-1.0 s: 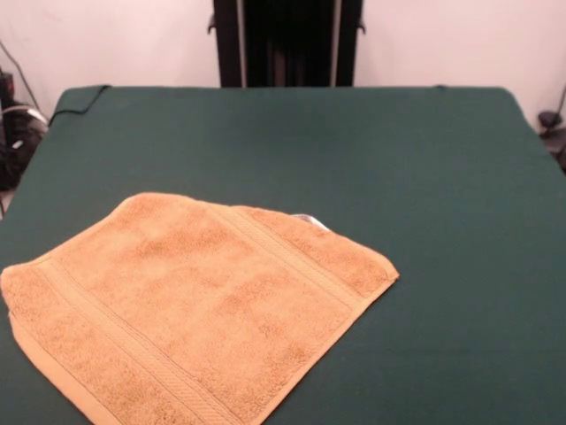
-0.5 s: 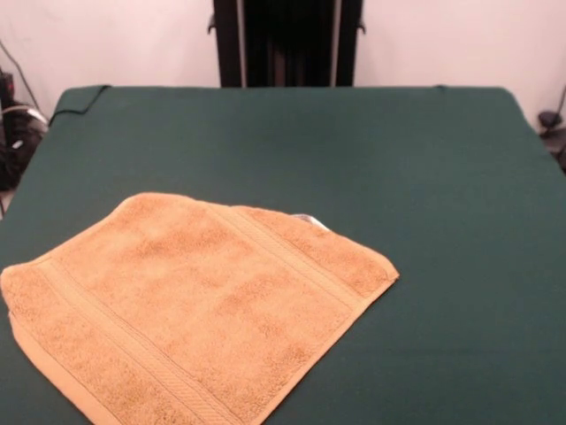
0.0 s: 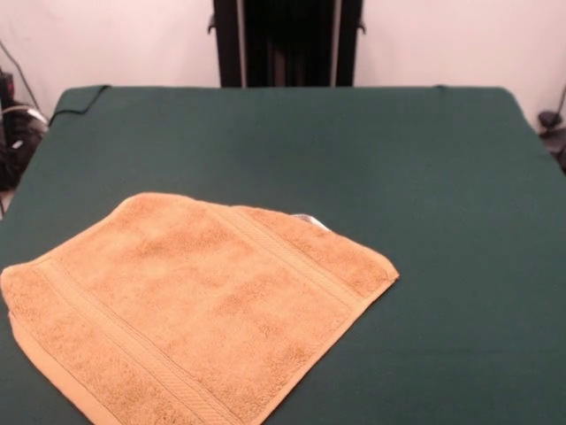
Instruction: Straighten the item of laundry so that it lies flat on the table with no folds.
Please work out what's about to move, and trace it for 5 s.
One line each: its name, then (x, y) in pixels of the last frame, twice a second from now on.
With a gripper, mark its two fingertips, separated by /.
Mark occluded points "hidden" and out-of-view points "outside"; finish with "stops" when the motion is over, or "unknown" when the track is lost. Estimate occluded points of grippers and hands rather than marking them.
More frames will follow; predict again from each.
gripper: outside outside outside (181, 6)/outside (178, 12)/outside (166, 38)/(175, 14) (159, 68)/(168, 45) (159, 83)/(168, 61) (156, 92)/(166, 70) (127, 91)/(140, 70) (85, 113)/(102, 93)

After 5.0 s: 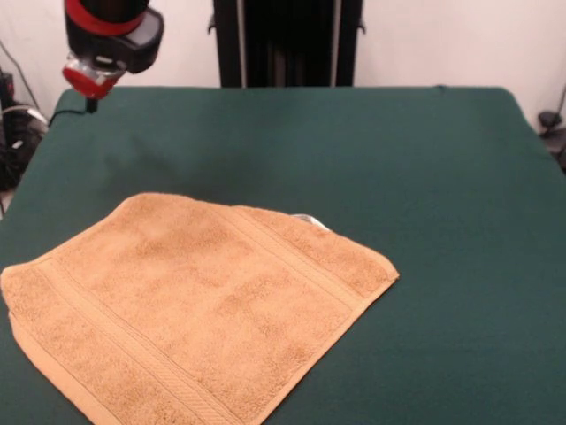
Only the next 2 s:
gripper: (85, 113)/(102, 93) (73, 141)/(94, 121) (80, 159)/(103, 141) (83, 180)/(108, 163) (92, 191)/(117, 174)

